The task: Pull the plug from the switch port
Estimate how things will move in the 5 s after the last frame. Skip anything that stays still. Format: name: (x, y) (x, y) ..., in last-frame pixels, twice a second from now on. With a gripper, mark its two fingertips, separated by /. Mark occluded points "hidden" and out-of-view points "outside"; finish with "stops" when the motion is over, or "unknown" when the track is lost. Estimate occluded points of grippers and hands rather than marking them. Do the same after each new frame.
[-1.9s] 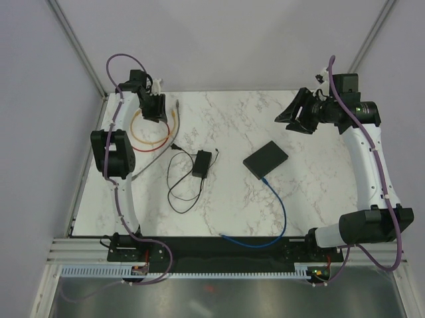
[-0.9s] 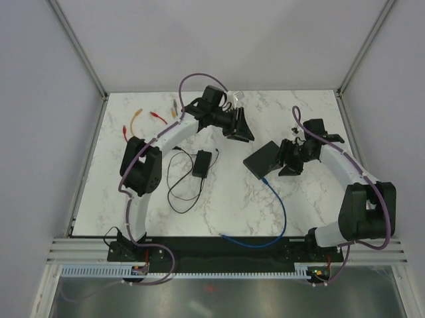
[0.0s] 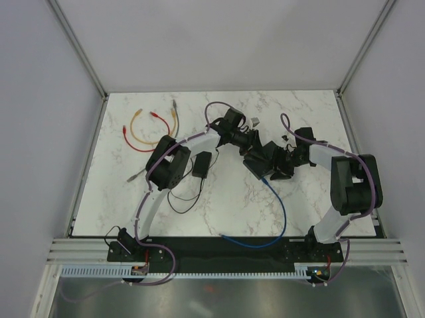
blue ethernet cable: (282, 233) (282, 233) (282, 234) (280, 235) (271, 236) (269, 236) (270, 237) stops
robot's left gripper: (265, 162)/(268, 160) (258, 168)/(261, 167) (258, 168)/(260, 166) (258, 168)/(260, 167) (258, 168)/(259, 167) (258, 168)/(259, 167) (259, 171)/(260, 170) stops
robot's right gripper: (263, 174)/(270, 178) (262, 176)/(266, 178) (262, 178)/(266, 181) (261, 180)/(265, 182) (261, 182)/(261, 182) (262, 182)/(262, 182) (264, 184)/(264, 184) (263, 184)/(266, 186) (265, 182)/(268, 186) (262, 182)/(264, 185) (261, 182)/(264, 185)

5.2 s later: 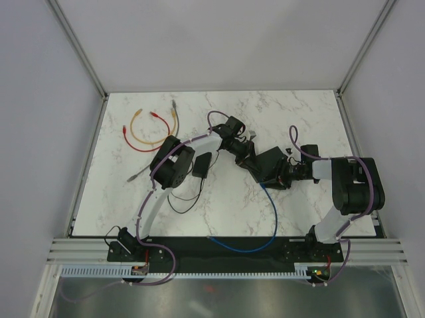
blue ethernet cable: (272, 239) (272, 239) (269, 241) (259, 248) (259, 235) (250, 203) (247, 190) (239, 172) (233, 118) (209, 65) (174, 89)
robot's left gripper: (260, 172)/(261, 172) (261, 173)/(261, 173) (261, 174)/(262, 173) (261, 174)/(263, 173) (248, 157)/(257, 156) (254, 174)/(260, 180) (253, 184)/(256, 187) (246, 172)/(246, 172) (248, 124)/(248, 124) (219, 69)/(219, 69) (178, 77)/(178, 77)
robot's right gripper: (261, 182)/(264, 186) (261, 183)/(262, 185) (261, 184)/(262, 185) (267, 191)/(267, 191) (269, 175)/(269, 175) (265, 145)/(266, 145) (262, 135)/(262, 135) (263, 126)/(267, 129) (267, 124)/(275, 130) (270, 125)/(278, 131) (270, 128)/(278, 134)

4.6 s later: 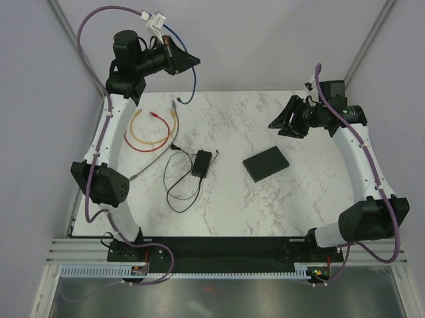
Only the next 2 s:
blue ethernet cable: (188, 56) (169, 102) (164, 136) (169, 140) (169, 140)
robot's left gripper: (201, 61)/(201, 61) (170, 92)/(170, 92) (168, 112)/(169, 112) (159, 111)/(177, 110) (173, 100)/(189, 94)
robot's right gripper: (270, 126)/(278, 132) (270, 129)/(278, 135) (270, 129)/(278, 135) (268, 129)/(277, 135) (253, 141)/(270, 149)

